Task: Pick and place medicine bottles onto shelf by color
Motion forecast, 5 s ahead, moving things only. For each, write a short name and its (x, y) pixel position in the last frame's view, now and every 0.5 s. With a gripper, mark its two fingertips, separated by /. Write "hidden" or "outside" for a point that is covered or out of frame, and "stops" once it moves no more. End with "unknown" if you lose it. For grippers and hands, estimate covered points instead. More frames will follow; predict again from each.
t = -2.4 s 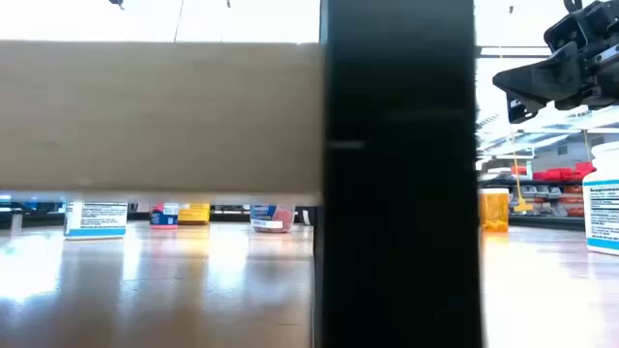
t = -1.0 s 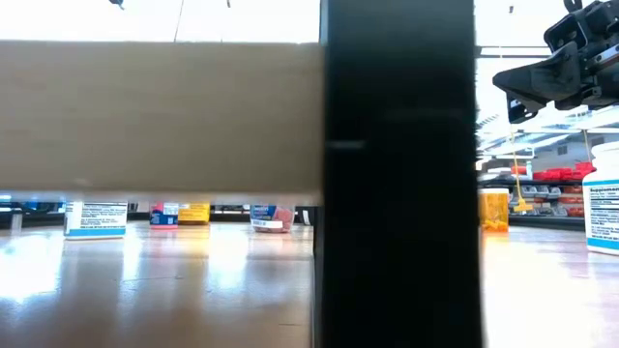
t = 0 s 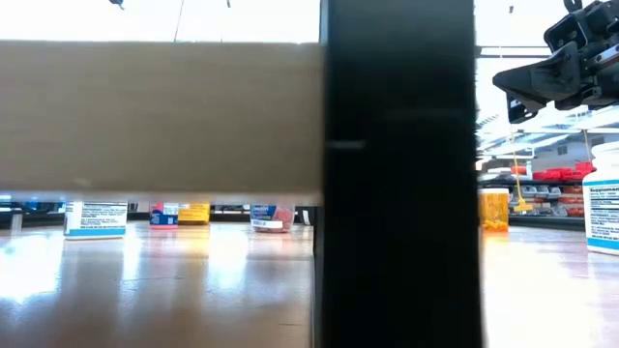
left gripper: outside outside outside outside outside outside outside (161, 12)/(165, 12) (155, 85)/(205, 85) (161, 126)/(212, 126) (167, 168)/(219, 168)

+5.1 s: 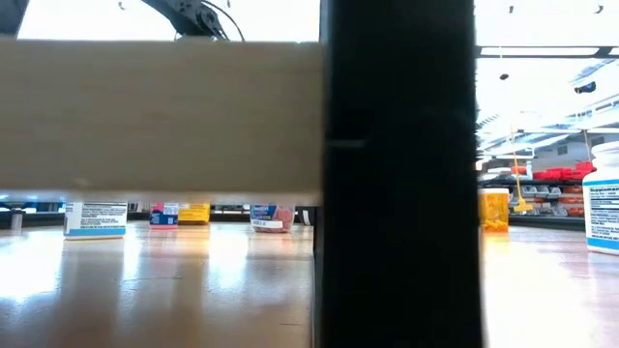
yellow supplement bottle: (193, 196) (192, 195) (191, 195) (192, 191) hidden (160, 56) (170, 24) (111, 8) hidden hidden hidden
left gripper: (168, 176)/(221, 176) (171, 178)/(215, 178) (174, 180)/(209, 180) (175, 168)/(206, 168) (159, 107)/(192, 107) (138, 40)/(180, 39) (150, 16)/(209, 10) outside outside outside outside
right gripper: outside outside outside outside outside outside outside (453, 70)/(458, 70) (473, 41)/(479, 41) (492, 11)/(498, 12) (486, 10)/(492, 11)

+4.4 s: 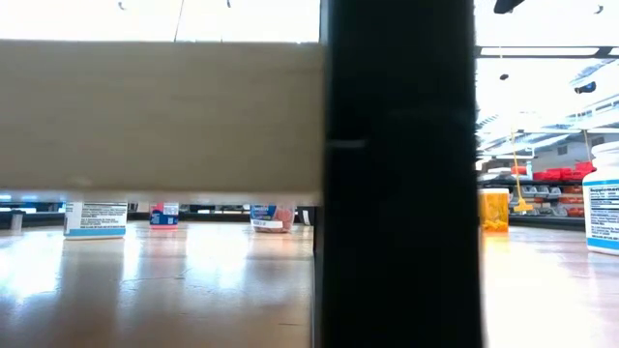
left gripper: outside outside outside outside outside (126, 50)/(137, 50) (108, 122)/(159, 122) (77, 146)/(152, 146) (69, 154)/(147, 154) (68, 168)/(135, 168) (65, 169)/(126, 169)

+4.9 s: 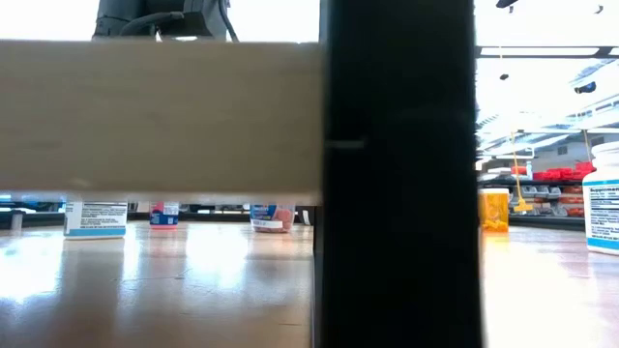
left gripper: (68, 176)/(128, 176) (52, 143)/(118, 143) (37, 110)/(108, 110) outside outside outside outside outside outside outside outside

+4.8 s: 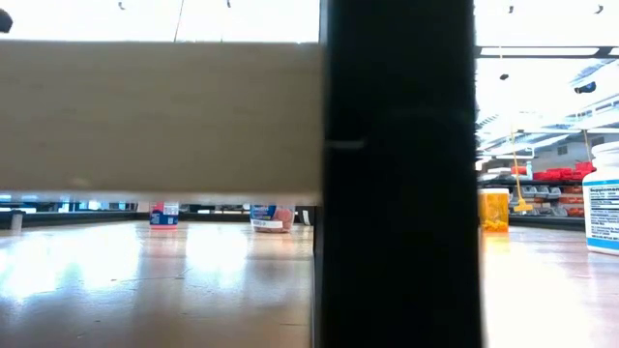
left gripper: outside outside outside (167, 133)/(221, 133) (159, 158)/(212, 158) (155, 168)/(205, 168) (147, 184)/(192, 184) (156, 187)/(184, 187) (156, 187)/(184, 187) (156, 187)/(184, 187) (145, 146)/(175, 146)
right gripper: outside outside outside (479, 16)/(483, 18) (490, 17)/(495, 19) (493, 17)/(498, 19) stops

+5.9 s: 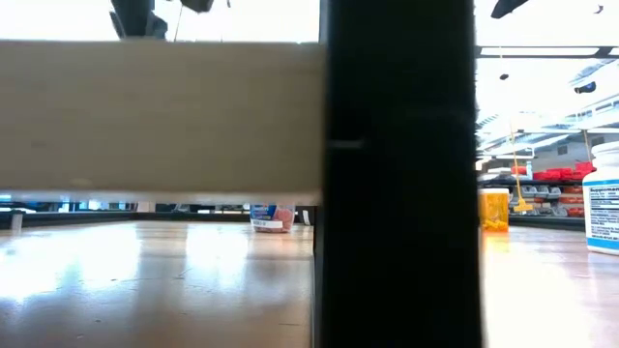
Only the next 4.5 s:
right gripper: (491, 15)/(497, 17) (494, 12)/(499, 14) (496, 8)/(502, 10) (498, 5)/(504, 7) (501, 4)/(507, 6) (502, 4)/(508, 6) (504, 4)/(509, 6) (503, 4)/(509, 6) (503, 4)/(509, 6) outside

